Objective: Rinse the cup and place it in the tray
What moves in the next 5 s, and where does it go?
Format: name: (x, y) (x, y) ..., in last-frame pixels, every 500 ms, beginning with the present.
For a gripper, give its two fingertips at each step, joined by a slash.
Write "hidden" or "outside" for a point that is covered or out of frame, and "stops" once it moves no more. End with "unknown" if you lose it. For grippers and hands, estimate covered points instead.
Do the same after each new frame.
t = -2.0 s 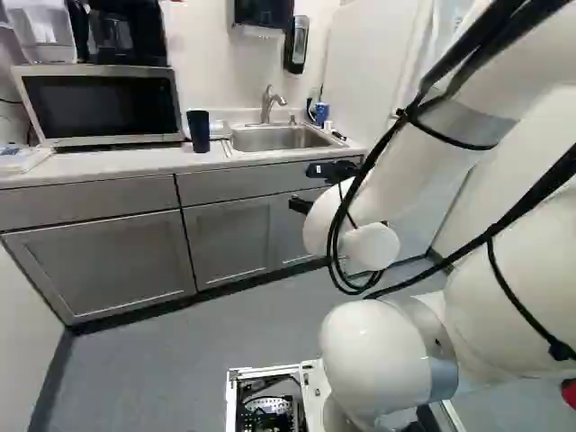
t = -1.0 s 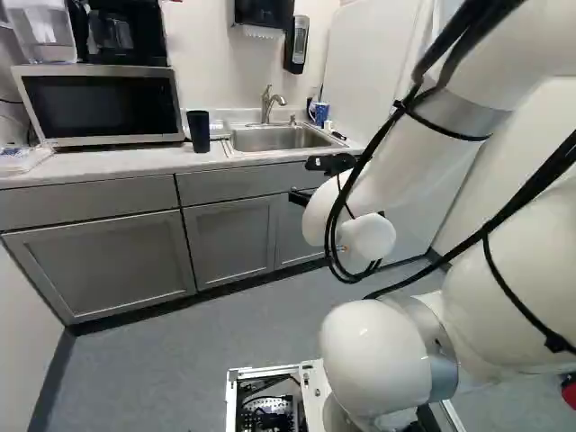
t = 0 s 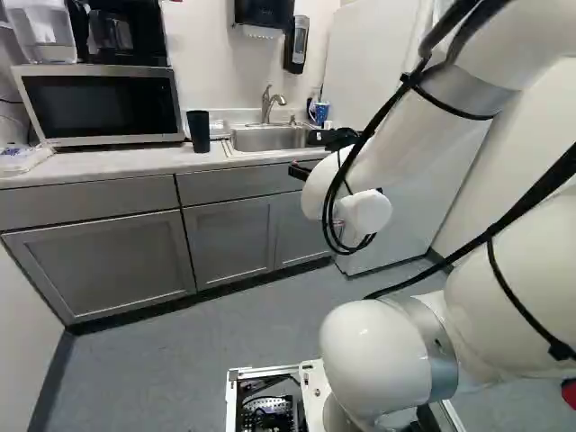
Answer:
black two-finger gripper: (291, 169)/(342, 166) (291, 158)/(341, 154) (290, 148)/(341, 145) (290, 139)/(340, 136) (290, 129)/(340, 127) (290, 119)/(339, 117) (289, 109)/(339, 108) (289, 100)/(338, 100) (289, 94)/(338, 94) stops

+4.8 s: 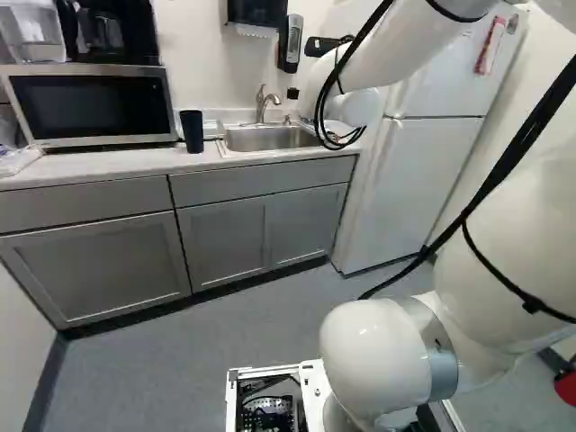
dark blue cup: (192, 131) (197, 132) (210, 132) (221, 131) (232, 132) (239, 133) (240, 135) (240, 137) (222, 139) (217, 141) (213, 142)
metal faucet handle: (261, 91) (268, 92) (283, 93) hidden hidden hidden hidden hidden hidden hidden hidden

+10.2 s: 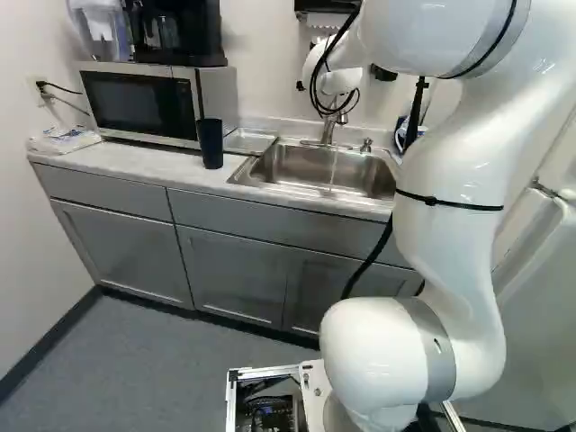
black two-finger gripper: (299, 86)/(339, 88) (301, 87)/(343, 89) (307, 88)/(352, 90) (316, 91)/(362, 93) (320, 100)/(369, 104) (320, 118)/(369, 124) (319, 139)/(369, 146) (315, 141)/(365, 147) (305, 141)/(355, 147) (290, 141)/(340, 145) (275, 140)/(324, 142)

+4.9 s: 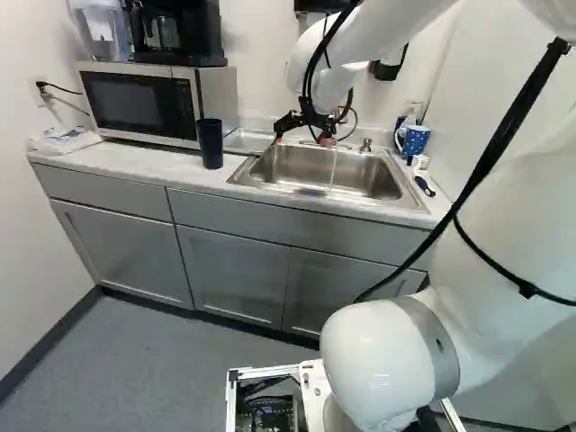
black two-finger gripper: (278, 140)/(328, 142) (263, 139)/(312, 139) (248, 139)/(297, 139) (233, 139)/(282, 138) (218, 144)/(266, 140) (209, 146)/(257, 142) (204, 144)/(253, 141) (200, 143)/(248, 140) (194, 143)/(244, 140) (188, 144)/(239, 140) (189, 146)/(235, 143)

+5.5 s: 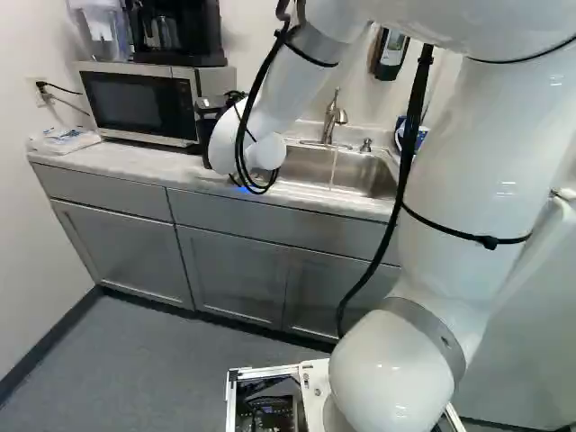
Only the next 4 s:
dark blue cup: (211, 143) (211, 143) (211, 142) (219, 132) (236, 121) (252, 116) (269, 111) (282, 120) (295, 130)
black two-finger gripper: (190, 149)/(232, 145) (194, 147)/(228, 144) (198, 146)/(223, 143) (206, 135)/(231, 132) (223, 121)/(248, 120) (239, 116)/(265, 115) (256, 110)/(282, 110) (269, 118)/(294, 118) (282, 127)/(308, 128)

